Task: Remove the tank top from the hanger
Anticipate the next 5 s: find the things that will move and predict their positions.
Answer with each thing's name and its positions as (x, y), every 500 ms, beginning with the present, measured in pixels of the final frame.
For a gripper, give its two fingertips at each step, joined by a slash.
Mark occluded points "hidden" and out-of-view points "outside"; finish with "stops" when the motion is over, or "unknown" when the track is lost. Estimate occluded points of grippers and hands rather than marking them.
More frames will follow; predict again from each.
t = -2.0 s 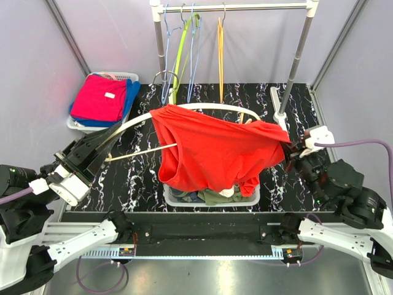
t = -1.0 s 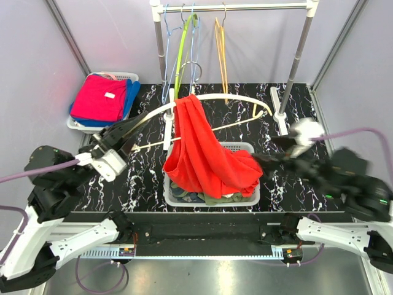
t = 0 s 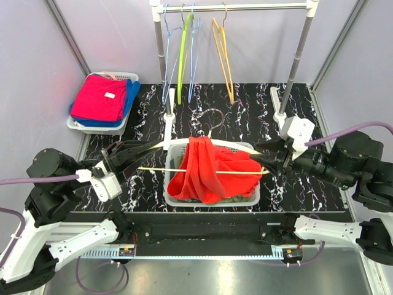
red tank top: (212, 172) (214, 172) (217, 168) (216, 164) (216, 163) (216, 164) (213, 163) (198, 150) (195, 150) (208, 166) (210, 172)
cream hanger: (203, 153) (209, 153) (222, 136) (213, 119) (212, 120) (211, 122) (216, 125) (242, 133) (280, 118) (309, 87) (313, 72)
robot's left gripper: (163, 142)/(164, 144) (164, 134)/(169, 144) (161, 112)/(174, 139) (187, 131)/(193, 149) (195, 121)/(203, 137) (203, 127)/(204, 128) (200, 127)/(200, 127) (151, 94)/(151, 94) (141, 90)/(141, 90) (190, 120)/(190, 120) (190, 151)/(190, 151)
robot's right gripper: (250, 153)/(255, 143) (259, 155)/(259, 155) (268, 141)/(268, 141) (261, 122)/(261, 122) (261, 123)/(261, 123) (260, 124)/(260, 124) (262, 127)/(262, 127) (289, 141)/(289, 141) (328, 140)/(328, 140) (352, 119)/(352, 119) (346, 106)/(346, 106)

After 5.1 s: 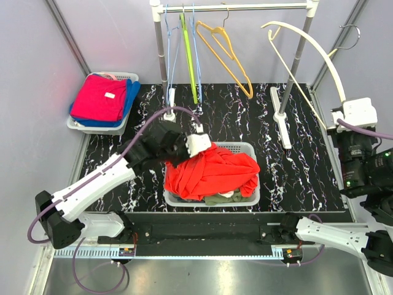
cream hanger: (313, 71) (296, 76) (281, 81) (263, 69) (256, 59) (265, 58) (270, 42) (263, 41) (260, 40) (255, 40) (254, 38)
orange hanger: (225, 53) (225, 53) (225, 53) (225, 53) (223, 53) (210, 54) (201, 54) stops
robot's left gripper: (189, 155)/(189, 155) (176, 176)/(179, 189) (177, 140)/(189, 163) (150, 97)/(171, 121) (144, 92)/(167, 115) (145, 92)/(168, 115) (148, 93)/(171, 116) (147, 94)/(169, 117) (148, 95)/(170, 118) (149, 97)/(171, 120) (152, 99)/(173, 122)
robot's right gripper: (345, 106)/(345, 106) (328, 102)/(328, 102) (312, 113)/(312, 113) (292, 95)/(292, 95) (283, 77)/(283, 77) (289, 76)/(289, 76) (297, 64)/(297, 64) (285, 60)/(285, 60) (286, 59)/(286, 59) (279, 59)/(279, 59) (266, 76)/(279, 70)

